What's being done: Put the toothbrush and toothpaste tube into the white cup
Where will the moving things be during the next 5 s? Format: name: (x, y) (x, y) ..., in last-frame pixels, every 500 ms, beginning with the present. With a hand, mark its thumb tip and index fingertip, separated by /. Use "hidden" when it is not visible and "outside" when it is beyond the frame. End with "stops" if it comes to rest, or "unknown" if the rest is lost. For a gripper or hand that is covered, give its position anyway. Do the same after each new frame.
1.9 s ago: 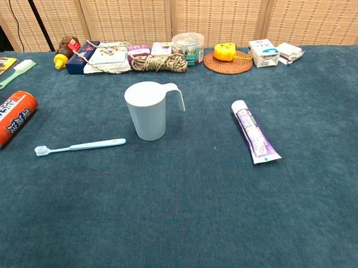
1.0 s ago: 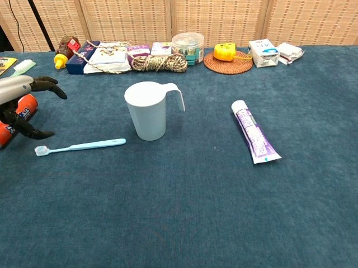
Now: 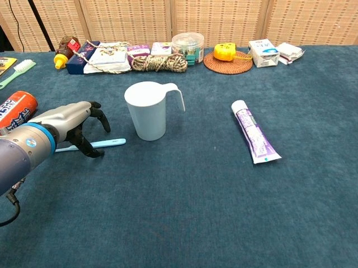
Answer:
light blue toothbrush: (81, 147) (81, 146) (81, 146) (81, 146) (81, 147) (82, 146) (82, 146) (81, 146) (78, 141) (75, 130) (71, 113)
left robot hand: (104, 152)/(109, 132) (104, 148)/(111, 134) (103, 145)/(111, 137) (104, 146)/(108, 138) (108, 147)/(112, 139) (110, 147)/(114, 140) (109, 147)/(113, 140) (107, 147)/(111, 139) (101, 140)/(107, 132) (94, 126)/(99, 117) (84, 105)/(88, 97)

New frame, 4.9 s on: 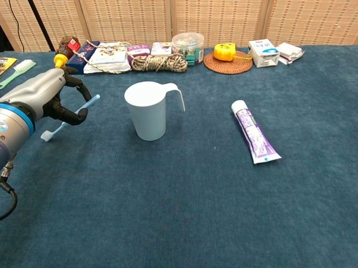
light blue toothbrush: (71, 118) (73, 96) (78, 63) (105, 29) (136, 31) (143, 56) (140, 84) (133, 92) stops
left robot hand: (86, 110)/(91, 103) (76, 85)/(79, 72) (71, 44)/(75, 32) (93, 3)/(101, 0) (125, 6)/(133, 4) (136, 36)/(144, 30) (138, 52)/(137, 21) (88, 27)/(80, 1) outside outside outside
right robot hand: outside outside outside outside outside outside outside outside (357, 106)/(355, 42) (328, 119)/(320, 56) (260, 132)/(256, 75)

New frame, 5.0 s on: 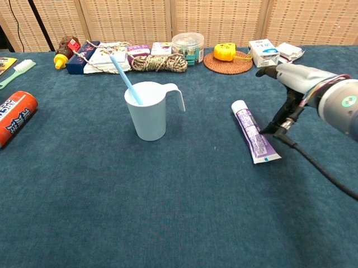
purple and white toothpaste tube: (254, 133) (254, 133) (255, 132) (256, 131) (256, 131) (257, 132) (257, 132) (265, 84) (218, 25) (158, 21) (143, 40)
right robot hand: (260, 132)/(256, 75) (248, 143)/(246, 92) (273, 141)/(266, 91) (282, 141)/(269, 97) (264, 146)/(246, 114) (244, 148)/(230, 126) (233, 141)/(227, 127) (242, 84)/(238, 65) (197, 5)/(199, 0) (138, 0)/(142, 0) (121, 19)/(128, 8)

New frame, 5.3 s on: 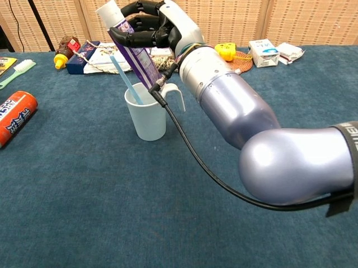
light blue toothbrush: (133, 91) (132, 91) (132, 92) (134, 91) (136, 90) (136, 104) (128, 93) (130, 93) (134, 94) stops
purple and white toothpaste tube: (134, 51) (132, 53) (131, 56) (139, 57) (140, 71) (137, 82) (134, 83) (136, 83) (138, 98) stops
right robot hand: (111, 31)/(120, 13) (110, 33)/(120, 18) (111, 34)/(121, 20) (123, 32)/(133, 21) (122, 50)/(132, 35) (119, 63)/(127, 47) (120, 65)/(126, 47) (130, 59)/(129, 37) (138, 48)/(132, 26) (175, 7)/(171, 0) (343, 73)/(357, 25)

